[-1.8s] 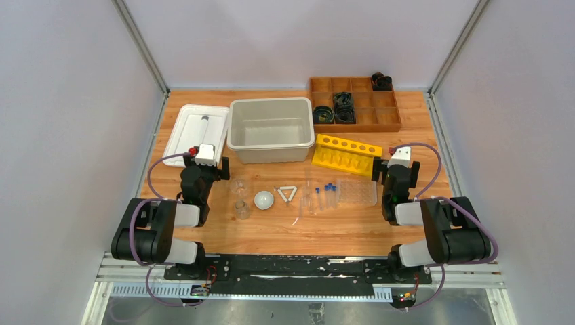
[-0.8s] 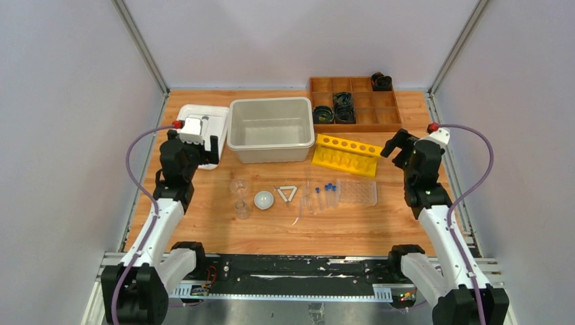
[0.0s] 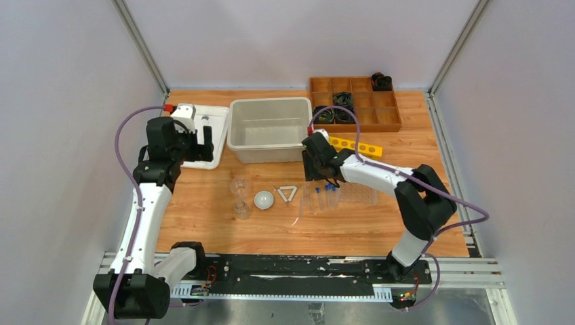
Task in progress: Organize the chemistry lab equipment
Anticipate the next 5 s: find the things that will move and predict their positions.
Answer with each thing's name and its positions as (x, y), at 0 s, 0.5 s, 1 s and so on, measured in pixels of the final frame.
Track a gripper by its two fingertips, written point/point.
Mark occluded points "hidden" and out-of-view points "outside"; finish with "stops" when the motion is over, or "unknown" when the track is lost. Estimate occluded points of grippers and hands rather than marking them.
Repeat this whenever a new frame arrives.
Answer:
clear glass test tube: (308, 193) (308, 193) (308, 193) (308, 193) (308, 193) (309, 187) (277, 151) (237, 144) (230, 149) (229, 155) (230, 159)
robot's left gripper: (185, 143)/(213, 145) (188, 146)/(215, 150) (192, 145)/(219, 149) (194, 146)/(220, 151) (193, 146)/(220, 151) (196, 146)/(222, 153) (204, 143)/(228, 153) (221, 144)/(237, 154) (233, 152)/(237, 155) (234, 157)/(236, 160) (233, 159)/(236, 162)
robot's right gripper: (309, 175)/(320, 174) (305, 175)/(313, 174) (307, 176)/(312, 176) (306, 181)/(313, 179) (309, 188)/(314, 187) (310, 187)/(314, 186) (276, 143)/(280, 142) (230, 140)/(234, 139) (224, 135)/(228, 133) (227, 138)/(241, 132) (225, 138)/(236, 131)

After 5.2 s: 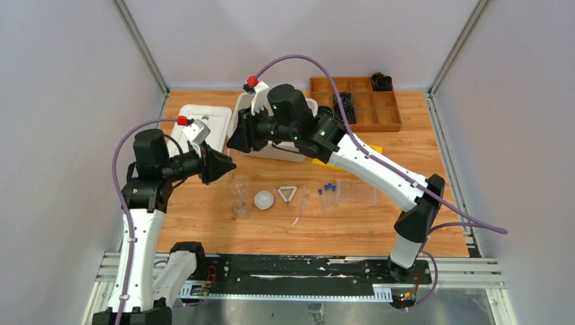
clear glass test tube: (231, 160) (253, 151) hidden hidden hidden hidden hidden hidden hidden (356, 145) (356, 145)
robot's left gripper: (233, 160)/(236, 163) (227, 154)/(243, 171) (225, 154)/(242, 165) (224, 155)/(241, 168) (223, 156)/(241, 169) (223, 156)/(240, 169) (222, 156)/(240, 169) (221, 156)/(239, 169) stops
robot's right gripper: (228, 144)/(232, 141) (256, 136)/(259, 134) (338, 120)/(343, 119) (357, 123)/(361, 123) (359, 128)/(363, 128) (356, 131)/(360, 131) (353, 137)/(357, 137) (351, 140)/(356, 140) (350, 130)/(368, 131) (300, 175)/(307, 174) (303, 193)/(308, 192)

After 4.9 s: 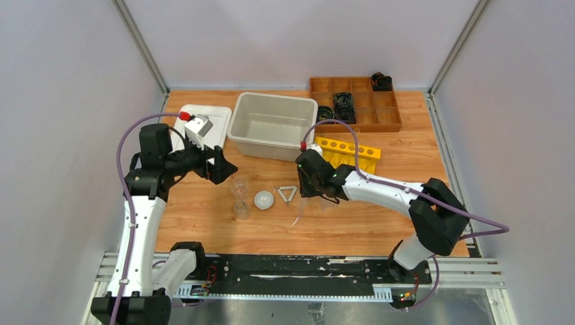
clear glass test tube: (318, 203) (318, 203) (316, 201) (290, 175) (240, 156) (233, 156) (232, 156) (231, 160) (230, 162) (230, 164) (282, 153)
robot's left gripper: (218, 154)/(237, 167) (217, 153)/(237, 166) (217, 152)/(237, 166) (219, 151)/(238, 165) (227, 153)/(239, 163) (232, 155)/(239, 161) (236, 159)/(238, 161) (234, 163)/(236, 165) (232, 165)/(234, 168) (232, 167)/(234, 170) (222, 159)/(239, 176)
robot's right gripper: (301, 191)/(306, 190) (303, 194)/(309, 193) (309, 194)/(310, 194) (284, 167)/(284, 167) (237, 154)/(237, 154) (232, 151)/(232, 151) (231, 151)/(231, 151) (220, 141)/(234, 137) (223, 154)/(235, 150) (227, 157)/(229, 157) (291, 141)/(293, 140)

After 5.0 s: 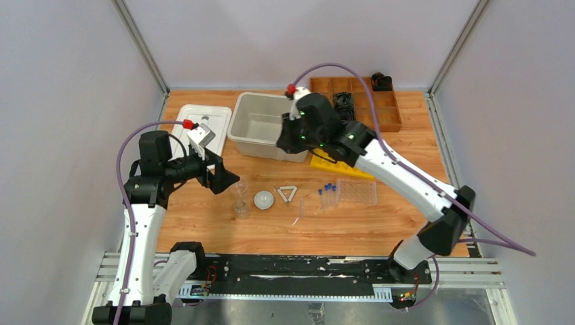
robot's right gripper: (278, 144)/(280, 143) (324, 143)/(326, 143) (327, 140)/(330, 139) (331, 142)/(333, 142) (330, 144)/(332, 144) (330, 143)/(332, 143) (329, 145)/(332, 145) (329, 149)/(332, 148) (329, 152)/(331, 151) (329, 156)/(331, 155) (327, 155)/(336, 154)

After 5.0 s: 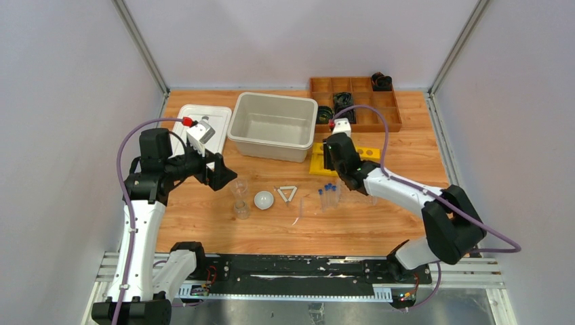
clear glass test tube: (302, 204) (302, 204) (302, 204) (301, 204) (291, 186) (250, 168) (233, 160) (231, 160) (230, 162) (237, 158) hidden
robot's left gripper: (218, 158)/(237, 173) (218, 158)/(237, 173) (218, 157)/(237, 172) (217, 156)/(236, 172) (218, 155)/(237, 171) (225, 158)/(240, 172) (232, 161)/(239, 168) (234, 163)/(236, 165) (232, 163)/(234, 166) (232, 163)/(234, 165) (221, 154)/(239, 171)
robot's right gripper: (327, 155)/(336, 154) (298, 175)/(310, 171) (296, 203)/(304, 200) (299, 204)/(302, 203) (292, 183)/(292, 183) (243, 150)/(243, 150) (230, 150)/(230, 150) (225, 145)/(235, 142) (222, 150)/(234, 144) (227, 151)/(229, 150) (297, 143)/(300, 142)

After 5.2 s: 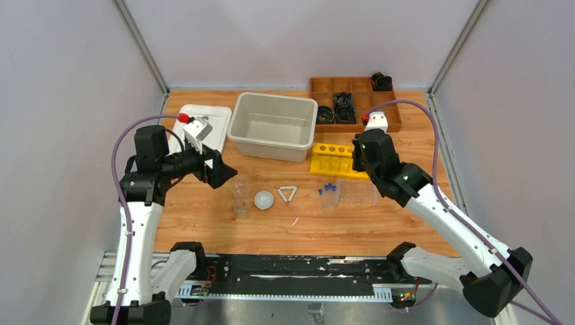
robot's right gripper: (354, 153)/(357, 153) (366, 154)/(369, 154) (361, 149)/(364, 150) (362, 153)/(365, 153) (360, 156)/(363, 156) (359, 161)/(362, 161) (362, 155)/(365, 156) stops

